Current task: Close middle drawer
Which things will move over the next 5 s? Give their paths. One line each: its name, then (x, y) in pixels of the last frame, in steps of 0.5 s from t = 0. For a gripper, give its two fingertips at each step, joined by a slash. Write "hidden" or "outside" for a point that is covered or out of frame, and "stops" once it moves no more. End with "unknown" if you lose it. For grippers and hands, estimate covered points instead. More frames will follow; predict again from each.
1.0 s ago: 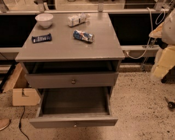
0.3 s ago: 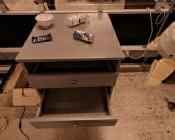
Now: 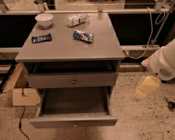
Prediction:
robot gripper with yellow fingers: (135, 99)/(141, 63) (125, 105)/(135, 73) (120, 113)/(130, 82) (116, 124)/(126, 97) (113, 133)/(123, 108) (110, 136)/(119, 115) (107, 134)/(111, 123) (106, 132)/(105, 129) (106, 132)/(105, 130) (103, 131)/(103, 129) (100, 128)/(100, 126)

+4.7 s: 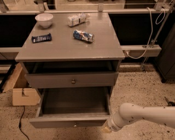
gray wooden drawer with knob: (75, 107) (75, 106) (75, 104) (75, 101) (75, 97) (75, 97) (75, 96) (75, 92) (76, 91) (76, 90) (76, 89)
robot gripper with yellow fingers: (102, 131)/(102, 128) (99, 127)/(99, 125) (97, 123)/(97, 121) (95, 120)/(95, 118) (92, 114)/(93, 112) (92, 112)/(93, 110) (92, 110)/(93, 109) (94, 106)/(95, 104) (96, 103)/(96, 102) (97, 102)/(97, 100) (98, 101)/(99, 99)

